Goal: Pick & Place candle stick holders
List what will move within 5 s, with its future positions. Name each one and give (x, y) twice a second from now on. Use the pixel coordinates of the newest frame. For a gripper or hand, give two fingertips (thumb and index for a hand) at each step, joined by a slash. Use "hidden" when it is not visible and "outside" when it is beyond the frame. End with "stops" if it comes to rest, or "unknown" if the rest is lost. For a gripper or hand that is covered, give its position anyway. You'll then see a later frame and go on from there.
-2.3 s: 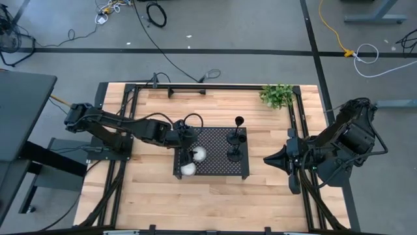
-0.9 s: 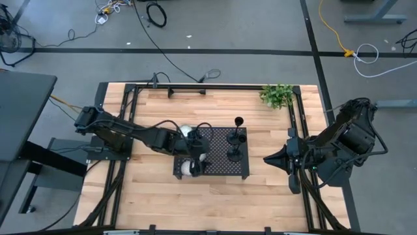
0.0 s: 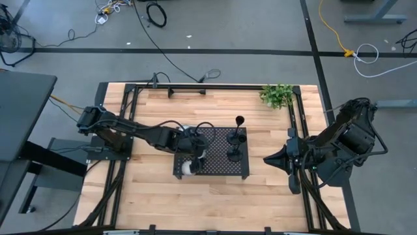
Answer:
human hand: outside outside outside outside outside (133, 231)/(130, 222) (138, 231)/(135, 218) (145, 227)/(144, 214) (152, 223)/(153, 210) (158, 218)/(156, 211) (156, 220)/(154, 214)
robot's left gripper: (202, 143)/(206, 159) (201, 141)/(206, 156) (184, 125)/(190, 141) (149, 91)/(162, 103) (150, 70)/(162, 81) (160, 65)/(169, 76) (165, 78)/(172, 89) (176, 88)/(179, 98) (177, 90)/(178, 100) (180, 91)/(180, 96) (181, 93)/(181, 94)
robot's right gripper: (263, 162)/(264, 160) (264, 162)/(264, 161) (264, 162)/(264, 160) (259, 158)/(259, 156) (254, 152)/(254, 151) (252, 149)/(253, 147) (246, 165)/(246, 164) (242, 168)/(243, 167) stops

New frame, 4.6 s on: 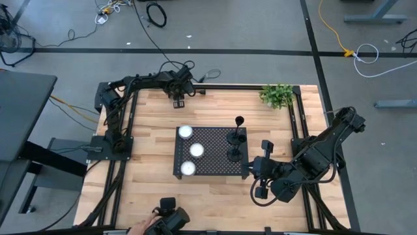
black candlestick holder: (186, 92) (186, 92) (185, 92) (185, 92) (185, 93) (185, 93) (184, 93) (176, 89) (171, 85) (167, 92) (163, 106)
human hand: (159, 218)/(156, 212) (156, 220)/(153, 215) (157, 220)/(152, 213) (158, 220)/(154, 210) (159, 217)/(155, 207) (162, 213)/(157, 207) (156, 219)/(154, 214) (145, 228)/(143, 221) outside outside outside
robot's left gripper: (181, 92)/(181, 96) (180, 93)/(180, 93) (175, 92)/(175, 93) (177, 89)/(178, 96) (182, 89)/(183, 97) (180, 91)/(181, 98) (178, 96)/(178, 96) (173, 92)/(173, 93) (170, 88)/(170, 88) (170, 92)/(170, 92) (166, 108)/(166, 108)
robot's right gripper: (242, 166)/(242, 165) (241, 167)/(241, 166) (241, 165)/(241, 164) (237, 158)/(237, 157) (235, 154)/(235, 153) (235, 153)/(235, 152) (234, 152)/(235, 151) (234, 153)/(235, 151) (235, 157)/(235, 156) (227, 164)/(227, 163) (216, 169)/(216, 167)

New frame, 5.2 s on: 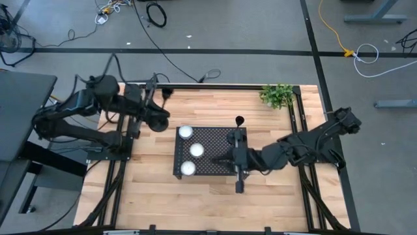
black candlestick holder: (162, 112) (175, 127) (182, 128) (191, 131) (197, 134) (198, 135) (204, 140) (217, 159) (231, 176) (238, 176) (240, 173)
robot's left gripper: (170, 115)/(170, 115) (183, 130)/(183, 130) (190, 132)/(190, 133) (198, 135)/(198, 135) (203, 139)/(202, 139) (201, 138)/(201, 139) (186, 126)/(184, 134) (175, 124)/(174, 131) stops
robot's right gripper: (210, 162)/(210, 160) (203, 143)/(204, 141) (198, 136)/(198, 134) (195, 136)/(196, 125) (189, 131)/(190, 125) (192, 132)/(192, 132) (197, 143)/(197, 143) (209, 165)/(209, 165) (225, 173)/(225, 173) (235, 176)/(235, 176) (236, 170)/(236, 170)

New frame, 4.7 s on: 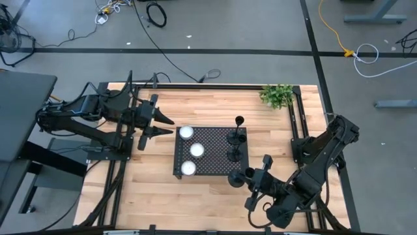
black candlestick holder: (241, 176) (240, 171) (240, 168) (239, 166) stops
robot's right gripper: (236, 173)/(236, 173) (235, 168)/(235, 168) (235, 163)/(235, 163) (235, 161)/(235, 161) (234, 162)/(234, 162) (232, 162)/(232, 162) (231, 161)/(233, 159) (230, 163)/(232, 158) (229, 166)/(235, 156) (231, 165)/(236, 156) (236, 160)/(241, 150)

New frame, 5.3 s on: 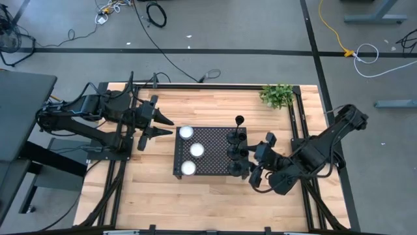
robot's left gripper: (175, 125)/(173, 132) (175, 125)/(173, 132) (175, 125)/(173, 132) (175, 125)/(173, 132) (175, 124)/(173, 131) (162, 113)/(161, 120) (148, 107)/(149, 113) (153, 105)/(157, 110) (164, 120)/(165, 125) (165, 125)/(167, 130) (165, 125)/(167, 130)
robot's right gripper: (239, 158)/(243, 148) (238, 160)/(242, 150) (238, 160)/(241, 149) (242, 155)/(245, 144) (254, 149)/(256, 137) (274, 130)/(278, 121) (286, 141)/(284, 130) (284, 132)/(284, 123) (273, 147)/(273, 138) (271, 150)/(270, 142) (271, 149)/(270, 140)

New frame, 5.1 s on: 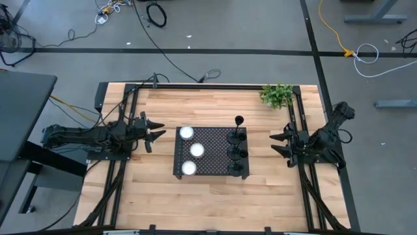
robot's right gripper: (270, 146)/(269, 137) (268, 119)/(272, 113) (273, 108)/(278, 104) (271, 111)/(276, 106) stops

